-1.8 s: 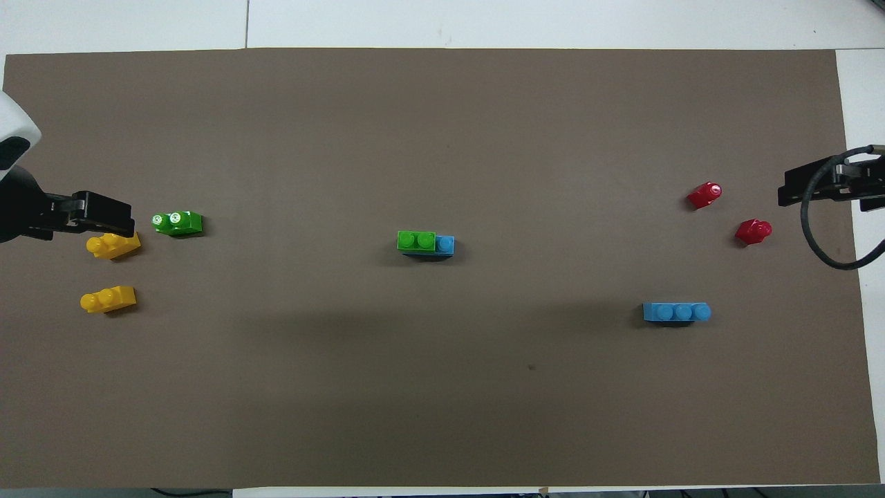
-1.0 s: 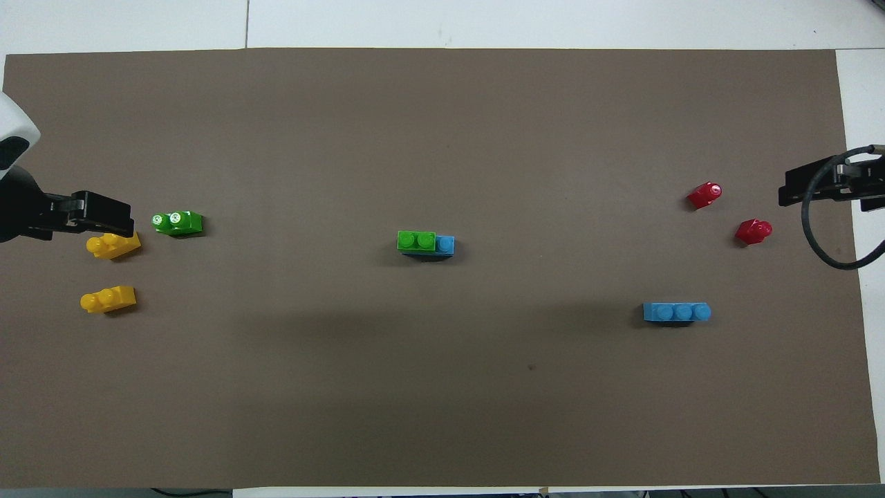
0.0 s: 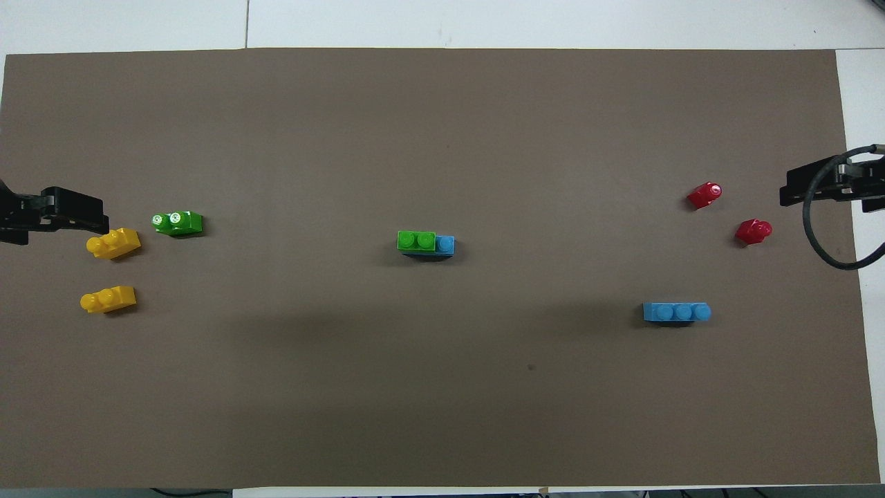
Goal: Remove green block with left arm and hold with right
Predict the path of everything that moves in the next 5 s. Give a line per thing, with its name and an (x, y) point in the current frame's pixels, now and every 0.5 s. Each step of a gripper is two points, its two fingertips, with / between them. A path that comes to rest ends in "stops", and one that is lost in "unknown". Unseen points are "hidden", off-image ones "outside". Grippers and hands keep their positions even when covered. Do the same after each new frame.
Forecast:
robot's left gripper: (117, 226)/(42, 238) (196, 208)/(132, 246) (253, 226)/(210, 285) (301, 225)/(291, 296) (355, 226)/(360, 287) (386, 226)/(396, 281) (392, 224)/(403, 276) (398, 224)/(408, 275) (400, 217)/(411, 267) stops
robot's right gripper: (862, 208)/(785, 192) (797, 237)/(740, 185) (705, 258)/(671, 196) (620, 239)/(607, 177) (568, 247)/(559, 188) (519, 252)/(511, 197) (484, 261)/(480, 207) (471, 263)/(467, 212) (458, 264)/(457, 215) (447, 265)/(447, 217) (444, 257)/(444, 231)

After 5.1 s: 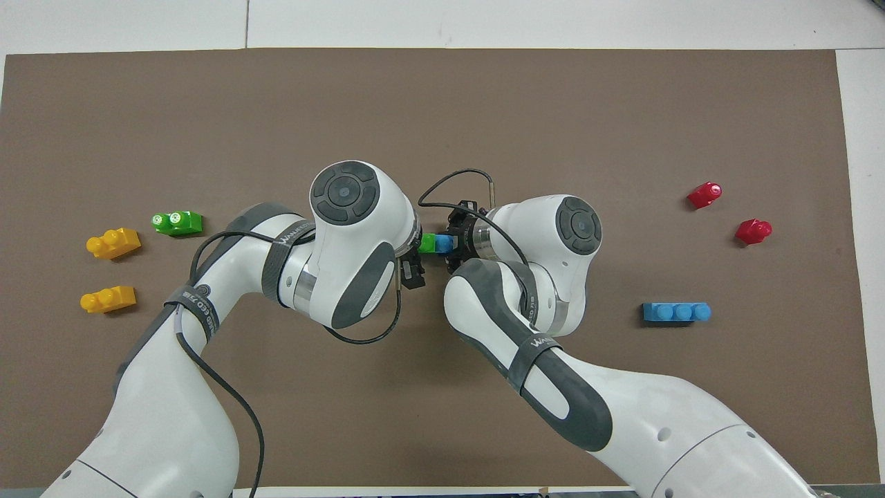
plain green block: (418, 243) (418, 243) (418, 241) (392, 242) (298, 258) (219, 281) (171, 303) (172, 314) (184, 299) stops
long blue block: (427, 245) (427, 245) (426, 245) (426, 238) (468, 201) (554, 202) (625, 217) (640, 240) stops
robot's left gripper: (405, 220)/(416, 268) (411, 230)/(418, 262) (410, 232)/(414, 251) (385, 230)/(385, 252) (298, 244)/(290, 266) (193, 272)/(175, 289) (175, 297)/(154, 302) (183, 301)/(164, 305) (193, 290)/(174, 294) (192, 291)/(173, 293) (203, 286)/(153, 293)
robot's right gripper: (444, 254)/(444, 233) (443, 252)/(443, 235) (443, 252)/(443, 235) (442, 246)/(442, 228) (481, 213)/(481, 194) (596, 210)/(594, 191) (643, 238)/(640, 220) (655, 250)/(652, 233) stops

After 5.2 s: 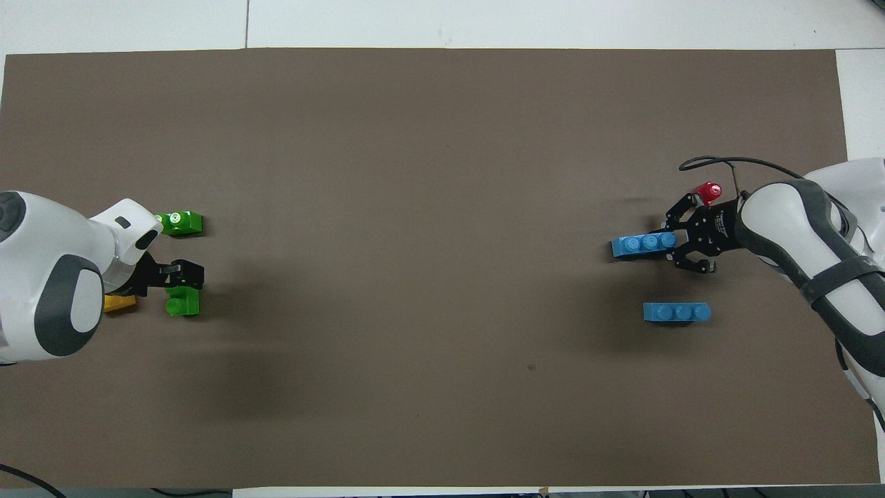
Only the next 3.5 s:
robot's left gripper: (195, 282)/(144, 289) (158, 263)/(100, 272) (127, 259)/(61, 269) (106, 257)/(32, 266) (118, 260)/(44, 268) (119, 250)/(48, 258) (119, 247)/(47, 255) (113, 239)/(39, 248)
robot's right gripper: (655, 251)/(652, 235) (666, 256)/(658, 217) (691, 248)/(682, 195) (748, 221)/(726, 163) (805, 225)/(747, 187) (822, 221)/(749, 215) (832, 220)/(757, 216) (838, 220)/(762, 216)

